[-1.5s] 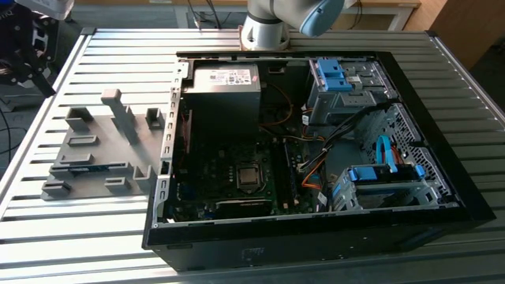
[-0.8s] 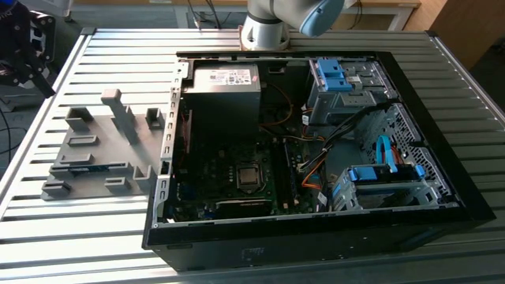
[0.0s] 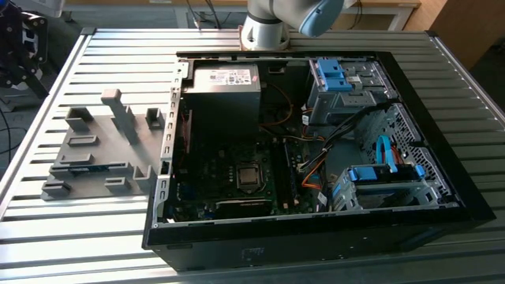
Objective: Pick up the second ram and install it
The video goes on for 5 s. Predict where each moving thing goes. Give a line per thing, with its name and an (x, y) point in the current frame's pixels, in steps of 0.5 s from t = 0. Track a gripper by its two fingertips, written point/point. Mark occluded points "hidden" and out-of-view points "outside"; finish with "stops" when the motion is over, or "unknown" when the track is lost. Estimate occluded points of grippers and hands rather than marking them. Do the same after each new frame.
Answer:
gripper: (42, 97)/(42, 97) (42, 98)/(42, 98) (42, 98)/(42, 99) (41, 99)/(41, 99) (37, 99)/(36, 99) (37, 100)/(37, 100) (38, 100)/(38, 100) (42, 97)/(37, 104) (45, 93)/(35, 109) (47, 94)/(36, 112) (50, 98)/(40, 116)

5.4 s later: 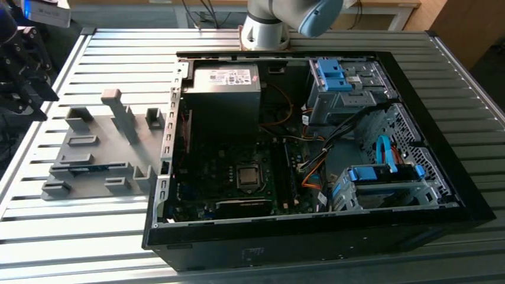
gripper: (52, 101)/(42, 120) (55, 105)/(45, 123) (56, 106)/(46, 125) (57, 108)/(48, 126) (57, 111)/(47, 129) (58, 113)/(48, 132) (59, 115)/(50, 134) (61, 118)/(52, 136) (63, 121)/(54, 138) (64, 126)/(58, 139) (66, 129)/(59, 142)

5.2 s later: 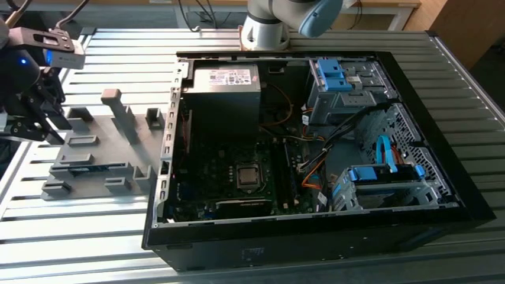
gripper: (66, 129)/(59, 143) (67, 131)/(61, 145) (69, 133)/(62, 147) (70, 134)/(64, 148) (71, 136)/(65, 150) (72, 139)/(66, 152) (74, 141)/(68, 155) (75, 144)/(69, 157) (76, 147)/(70, 160) (77, 149)/(72, 163) (79, 152)/(73, 165)

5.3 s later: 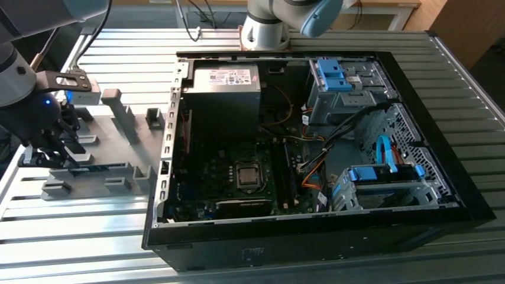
gripper: (80, 153)/(74, 167) (80, 154)/(74, 167) (81, 154)/(76, 168) (82, 156)/(77, 169) (83, 158)/(78, 171) (85, 160)/(80, 173) (87, 161)/(82, 175) stops

